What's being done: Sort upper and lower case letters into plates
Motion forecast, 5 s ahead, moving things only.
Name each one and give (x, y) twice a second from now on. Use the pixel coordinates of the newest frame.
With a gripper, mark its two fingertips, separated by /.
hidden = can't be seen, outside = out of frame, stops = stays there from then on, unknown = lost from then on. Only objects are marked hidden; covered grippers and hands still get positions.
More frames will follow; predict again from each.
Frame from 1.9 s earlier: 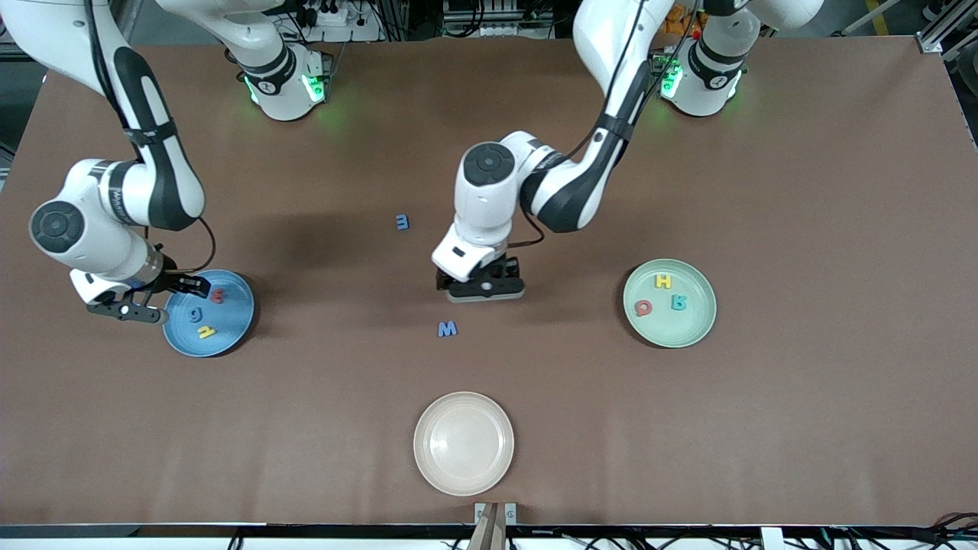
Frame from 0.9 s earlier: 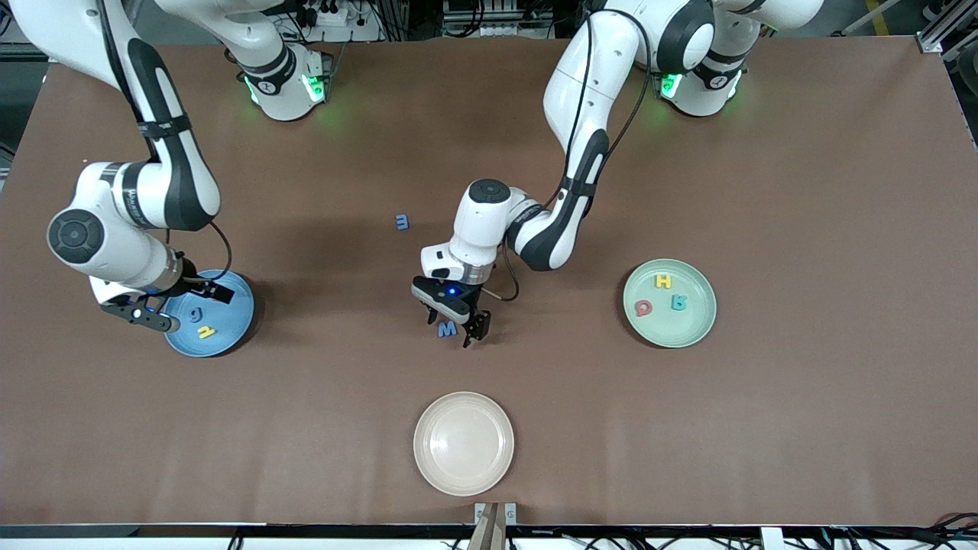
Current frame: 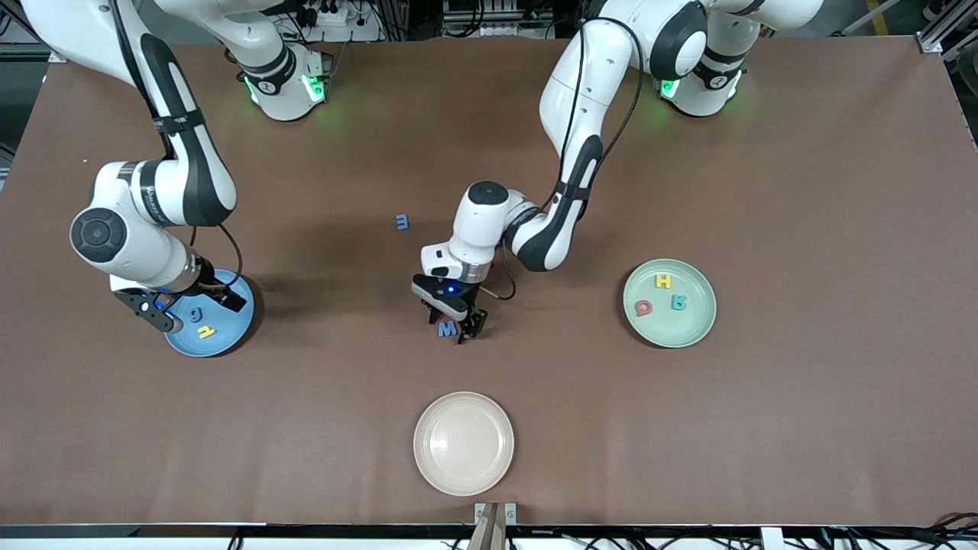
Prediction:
robot's left gripper: (432, 324)/(459, 341) (430, 325)/(454, 338) (432, 327)/(451, 338) (433, 329)/(450, 338) (433, 329)/(450, 337) (432, 323)/(449, 330) (434, 318)/(452, 325) (445, 314)/(463, 322) (508, 306)/(524, 317) (607, 275)/(619, 290) (680, 282)/(690, 299)
robot's right gripper: (208, 278)/(240, 302) (209, 277)/(242, 301) (210, 275)/(243, 299) (210, 275)/(243, 299) (212, 275)/(245, 299) (213, 277)/(247, 301) (201, 285)/(235, 309) (186, 292)/(222, 315) (209, 297)/(252, 307) (300, 278)/(343, 272) (359, 252)/(397, 238)

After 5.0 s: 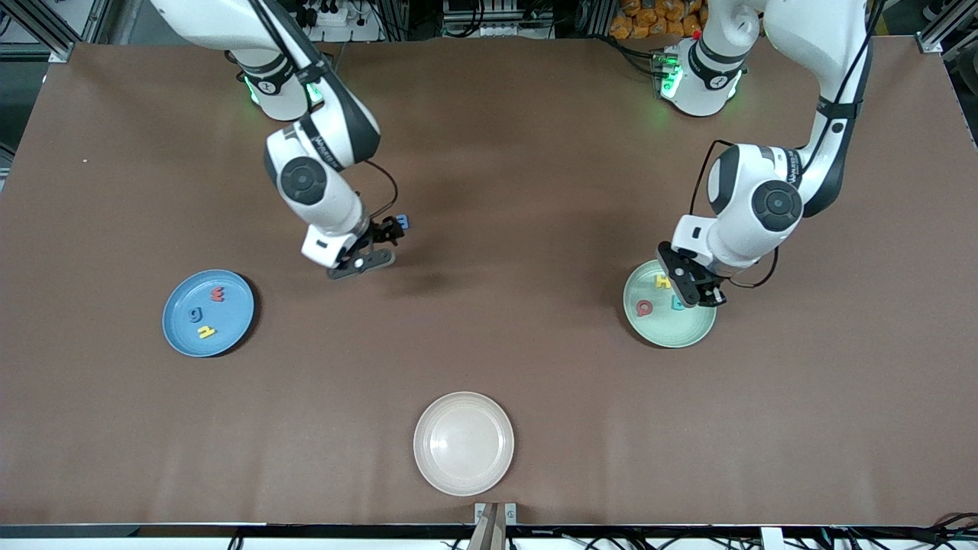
blue lowercase letter m: (402, 222) hidden hidden hidden hidden hidden hidden hidden hidden (220, 320) (220, 336)
robot's left gripper: (679, 281)/(688, 298) (668, 298)/(678, 313) (658, 305)/(670, 321) (649, 298)/(671, 326) (645, 294)/(675, 323) (695, 287)/(733, 312) (718, 277)/(771, 281) (792, 220)/(853, 217) (786, 203)/(846, 201) (793, 205)/(853, 203) (795, 206)/(854, 204)
robot's right gripper: (356, 254)/(395, 241) (377, 238)/(413, 224) (386, 231)/(421, 220) (392, 223)/(427, 215) (391, 221)/(426, 214) (398, 221)/(418, 217) (399, 225)/(409, 223) (343, 268)/(355, 268) (210, 304)/(223, 305) (183, 302)/(213, 304) (149, 282)/(196, 288)

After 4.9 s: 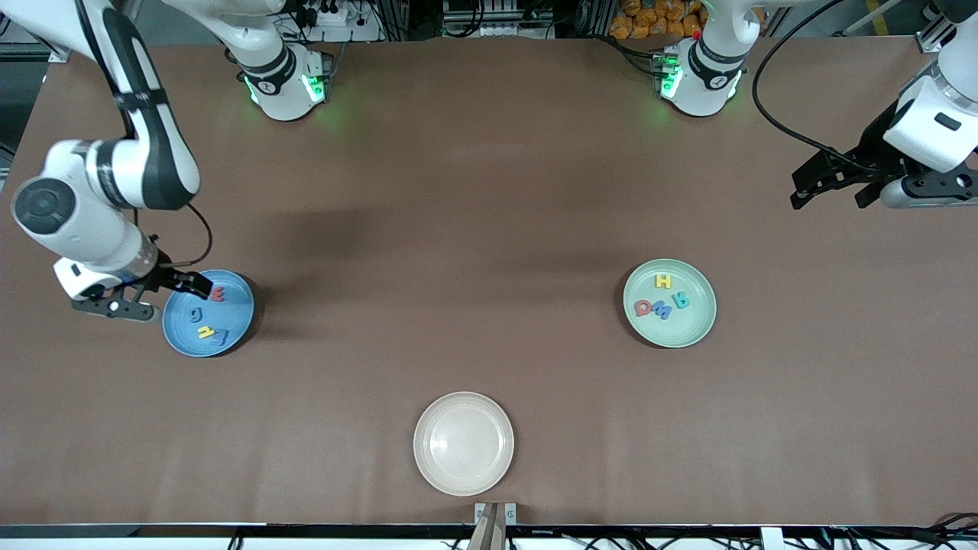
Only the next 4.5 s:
robot's left gripper: (795, 205)/(854, 203) (798, 211)/(859, 210) (803, 228)/(864, 225) (804, 227)/(866, 223) (803, 227)/(865, 223) (797, 231)/(857, 224) (807, 215)/(868, 208) (818, 206)/(881, 200) stops
robot's right gripper: (160, 289)/(206, 296) (96, 274)/(152, 278) (43, 225)/(109, 228) (37, 208)/(103, 209) stops

